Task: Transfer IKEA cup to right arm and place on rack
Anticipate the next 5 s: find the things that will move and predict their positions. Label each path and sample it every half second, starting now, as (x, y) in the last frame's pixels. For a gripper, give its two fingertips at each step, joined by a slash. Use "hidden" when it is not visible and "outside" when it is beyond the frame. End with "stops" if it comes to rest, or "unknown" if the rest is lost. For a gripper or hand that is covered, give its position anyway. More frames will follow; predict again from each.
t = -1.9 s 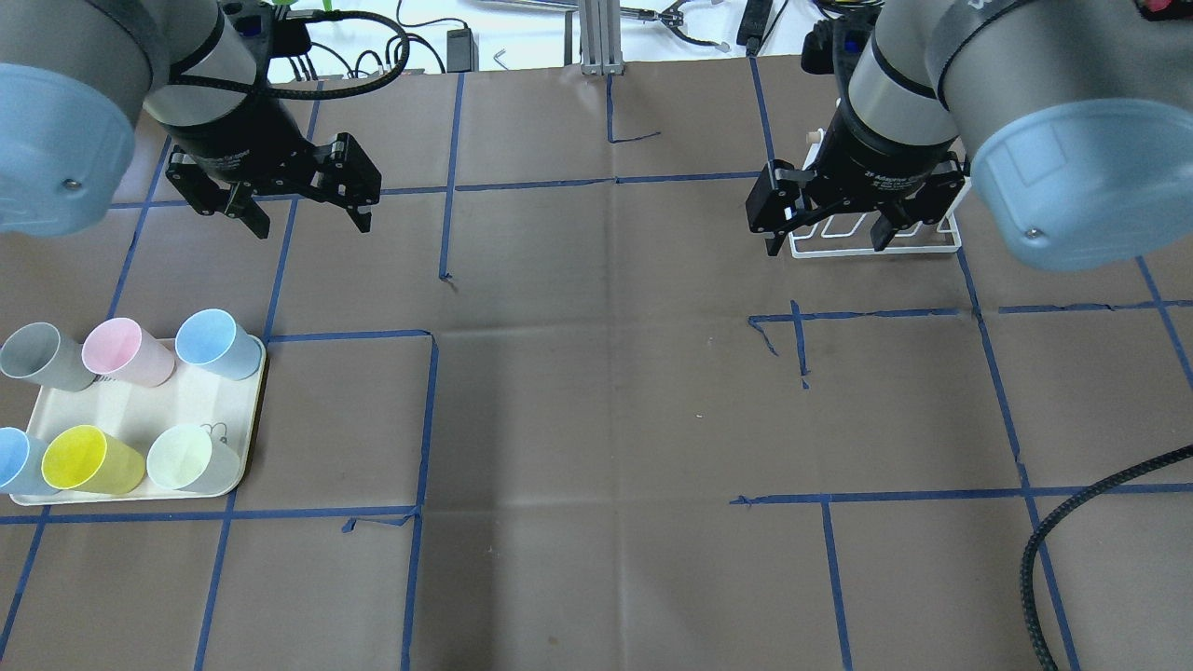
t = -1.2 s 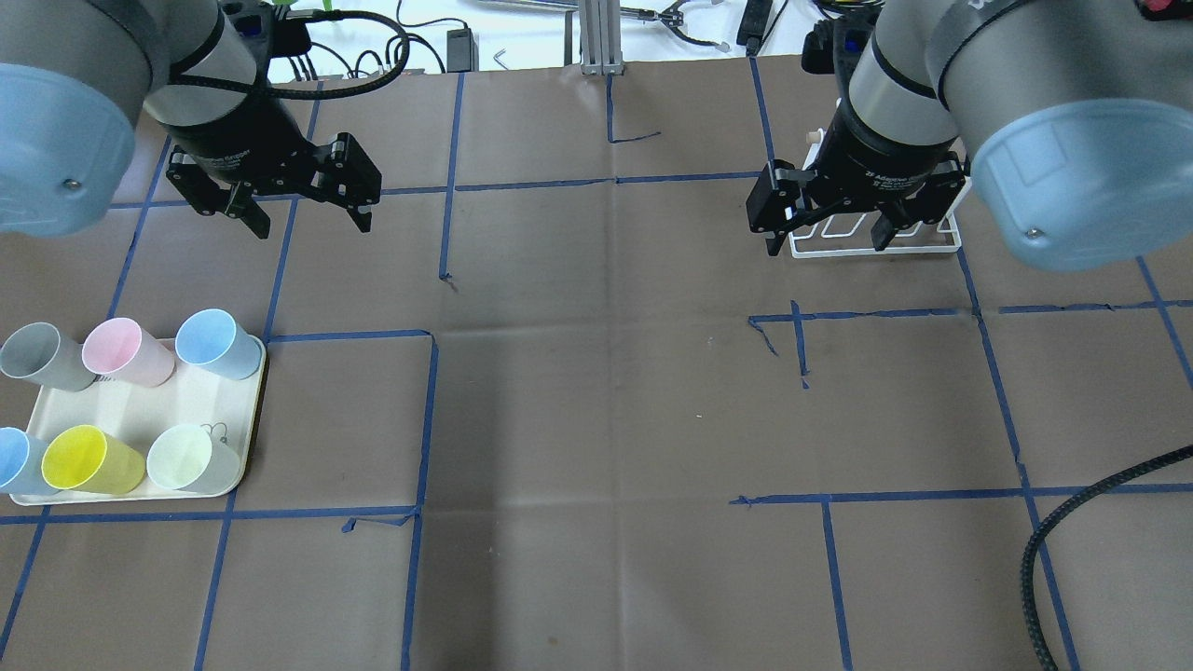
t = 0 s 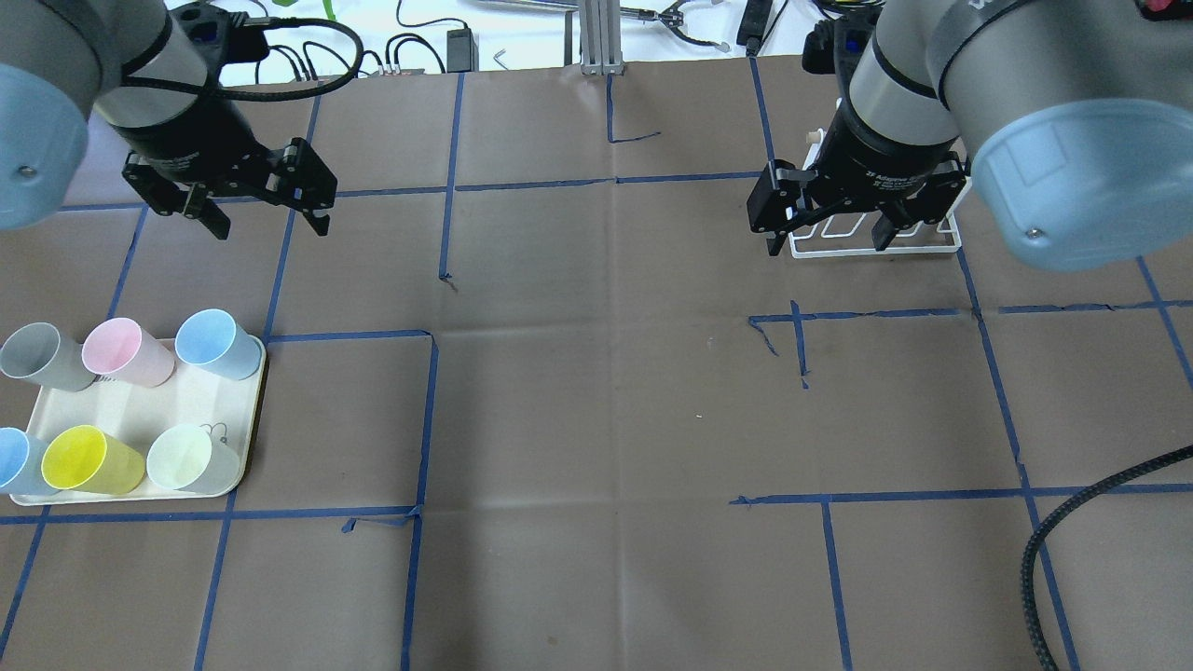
light blue cup: (218, 345) (218, 345) (218, 345) (218, 345) (218, 345) (218, 345) (216, 347) (208, 345) (184, 313) (174, 249) (256, 173)
robot's left gripper: (233, 232)/(323, 228) (114, 271)/(198, 269) (103, 291)/(182, 287) (153, 320)/(226, 315) (189, 346)/(257, 340) (200, 349)/(265, 344) (211, 352)/(258, 349) (228, 345)/(231, 344) (211, 320)/(213, 320) (181, 237)/(184, 237) (269, 166)/(271, 166)
robot's right gripper: (774, 248)/(870, 244) (774, 248)/(869, 245) (774, 247)/(869, 244) (773, 247)/(869, 244) (769, 246)/(863, 243) (732, 217)/(818, 217) (676, 208)/(752, 216) (657, 201)/(725, 232) (663, 199)/(712, 254) (660, 167)/(693, 233) (657, 139)/(674, 207)

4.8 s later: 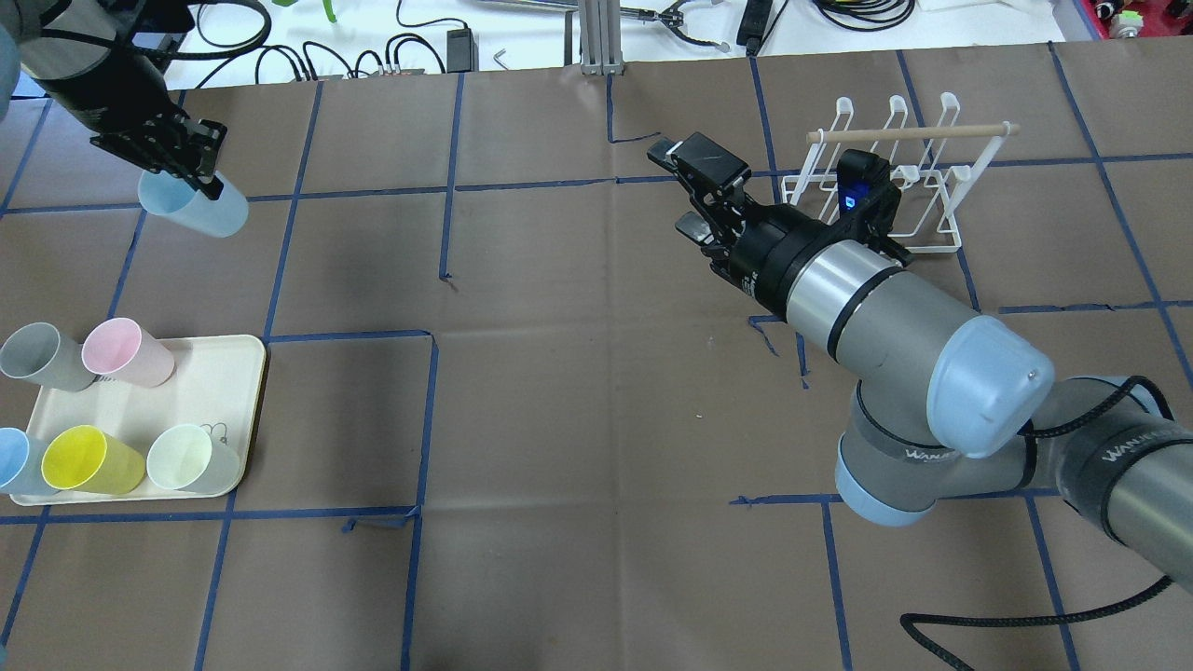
light blue cup: (194, 201) (336, 137) (446, 122) (533, 130) (584, 161) (600, 169) (608, 173) stops
robot's left gripper: (213, 195)/(215, 195) (347, 130)/(349, 130) (457, 92)/(458, 92) (535, 150)/(537, 151) (586, 191)/(588, 192) (603, 201)/(604, 202) (611, 205)/(612, 206) stops
robot's right gripper: (657, 148)/(681, 215) (661, 134)/(673, 203) (678, 128)/(679, 204) (701, 156)/(693, 232) (705, 147)/(695, 225) (695, 160)/(688, 238) (668, 150)/(665, 230) (648, 133)/(648, 214) (627, 126)/(630, 207) (620, 129)/(624, 208) (615, 139)/(618, 199)

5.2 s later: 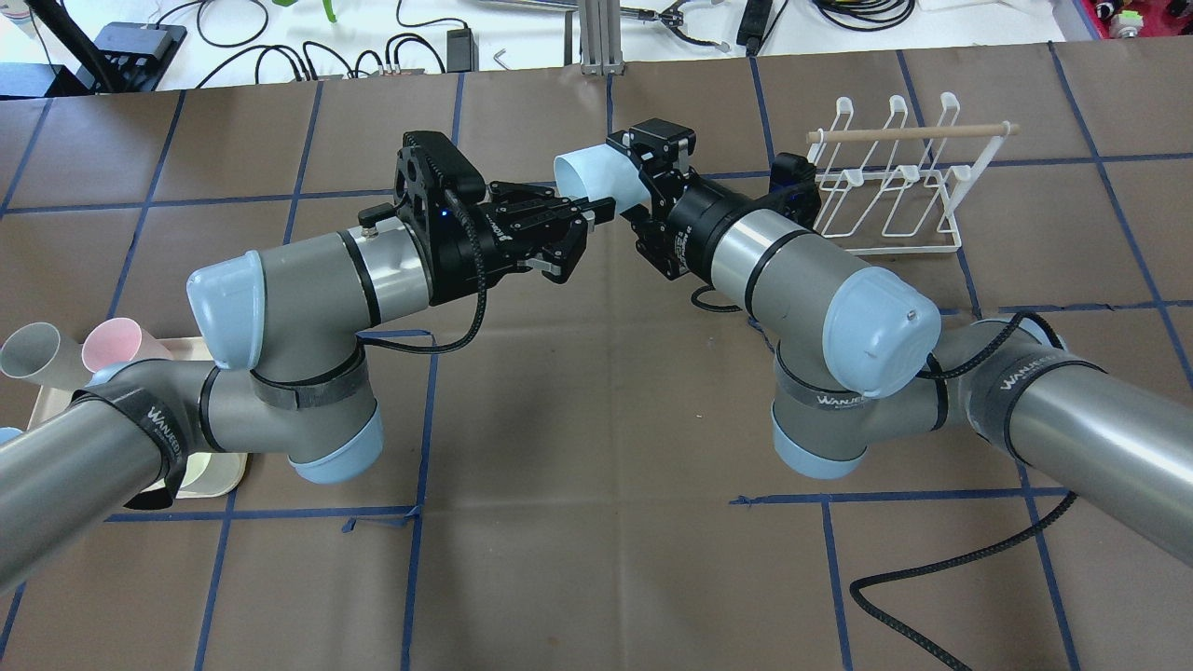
light blue cup: (608, 177) (605, 174) (602, 170) (633, 138) (685, 100) (777, 76) (838, 46) (867, 40) (862, 55) (850, 74) (837, 114)
robot's left gripper: (612, 204)/(613, 205) (595, 188)/(618, 206) (533, 161)/(588, 199) (446, 139)/(503, 164) (370, 106)/(436, 107) (345, 104)/(419, 94) (302, 200)/(388, 187) (259, 229)/(351, 217) (153, 262)/(242, 253) (76, 348)/(166, 343) (97, 408)/(179, 400)
robot's right gripper: (614, 140)/(618, 198) (614, 136)/(617, 195) (613, 130)/(616, 189) (628, 108)/(630, 167) (698, 53)/(708, 109) (779, 33)/(813, 71) (822, 14)/(873, 28) (854, 15)/(906, 21) (848, 31)/(898, 36) (830, 50)/(879, 55) (819, 61)/(884, 67)

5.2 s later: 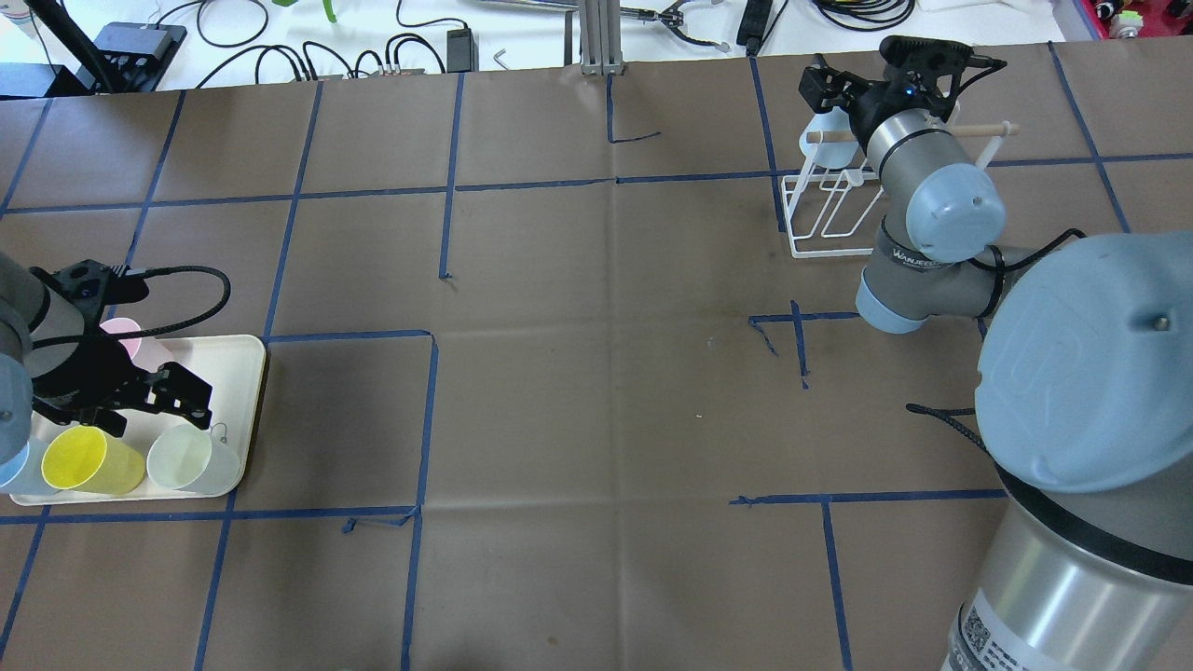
white cup: (192, 458) (192, 458) (192, 458) (186, 461) (165, 447) (94, 366) (114, 192) (250, 62) (358, 39) (451, 35) (494, 67)
robot's left gripper: (124, 427)/(203, 419) (173, 448)/(245, 440) (180, 457)/(250, 452) (187, 464)/(231, 461) (196, 455)/(198, 455) (121, 366)/(123, 366) (103, 182)/(105, 182) (260, 55)/(262, 55) (372, 5)/(373, 5) (450, 53)/(451, 54) (526, 111)/(527, 112)
robot's right gripper: (819, 60)/(886, 66) (818, 33)/(886, 41) outside/(860, 15) (773, 8)/(822, 57) (764, 39)/(777, 114) (762, 45)/(762, 126) (761, 46)/(761, 127) (761, 47)/(761, 128) (761, 47)/(761, 128) (760, 49)/(760, 130) (726, 76)/(727, 157)

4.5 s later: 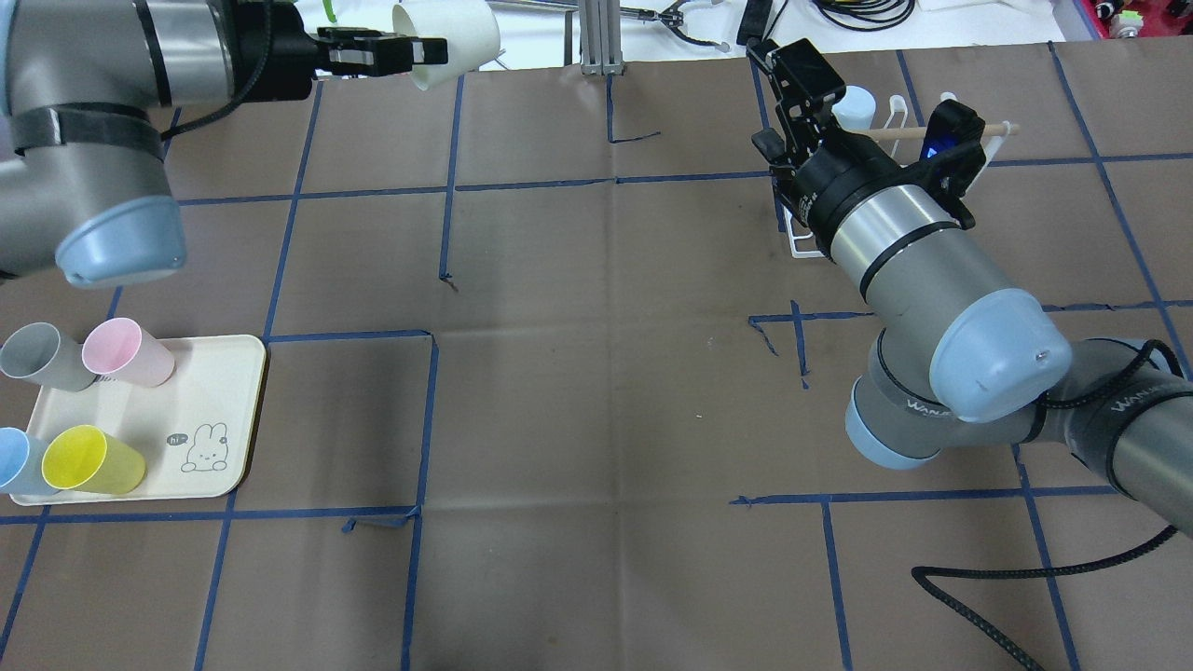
white cup: (449, 34) (493, 65) (537, 97) (580, 129) (578, 134) (576, 139) (574, 144) (574, 144) (573, 146) (570, 149) (577, 140)
robot's left gripper: (448, 51)/(449, 51) (523, 110)/(525, 111) (557, 119)/(558, 120) (579, 155)/(581, 156) (579, 171)/(580, 172) (579, 170)/(580, 171) (576, 168)/(577, 168) (575, 167)/(577, 168) (575, 167)/(577, 168) (572, 162)/(579, 166) (526, 142)/(572, 162)
robot's right gripper: (760, 49)/(760, 130) (728, 74)/(729, 155) (680, 104)/(680, 187) (632, 101)/(638, 186) (618, 93)/(626, 177) (593, 103)/(605, 184) (585, 101)/(597, 182) (582, 100)/(595, 180) (575, 107)/(587, 177) stops

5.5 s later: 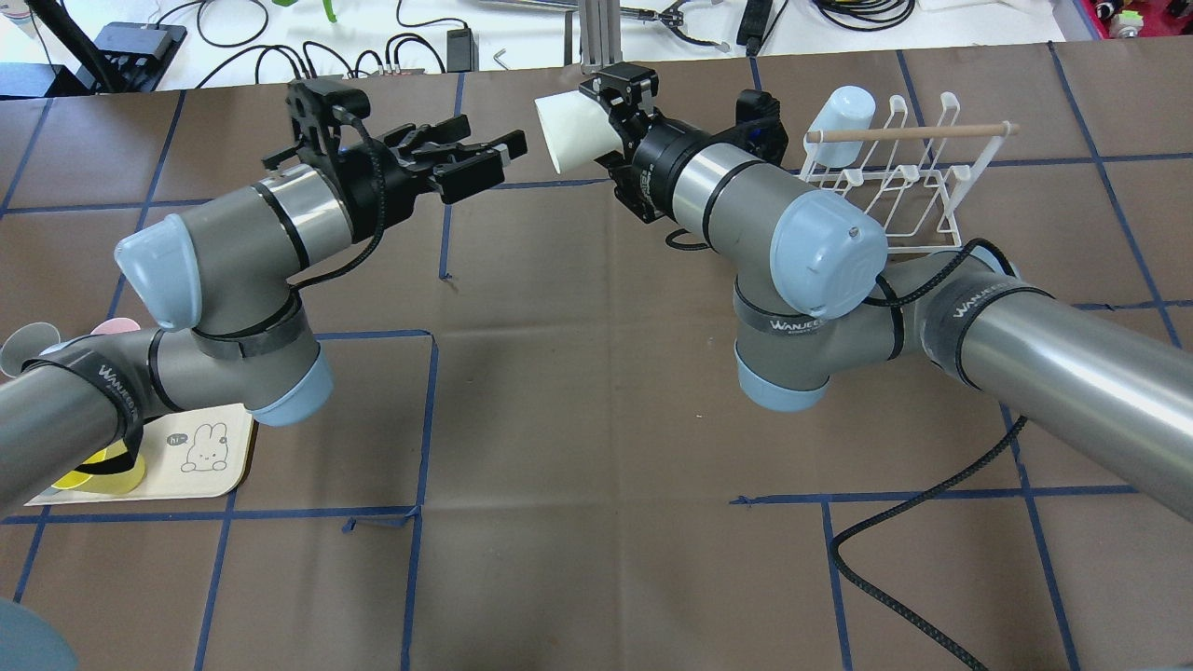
white cup: (587, 127) (687, 91) (783, 61) (864, 49) (945, 38) (966, 46) (953, 83) (931, 128) stops
robot's left gripper: (470, 122)/(522, 138) (368, 93)/(420, 94) (318, 41)/(380, 21) (316, 95)/(393, 75) (271, 192)/(360, 176) (257, 231)/(348, 219) (261, 228)/(353, 216) (268, 221)/(360, 209) stops
robot's right gripper: (592, 86)/(600, 146) (695, 40)/(707, 95) (787, 19)/(818, 58) outside/(933, 20) (932, 15)/(987, 20) (952, 25)/(1006, 29) (940, 56)/(992, 61) (931, 66)/(999, 73) (939, 48)/(1011, 55) (942, 14)/(1019, 22) (880, 50)/(955, 58)

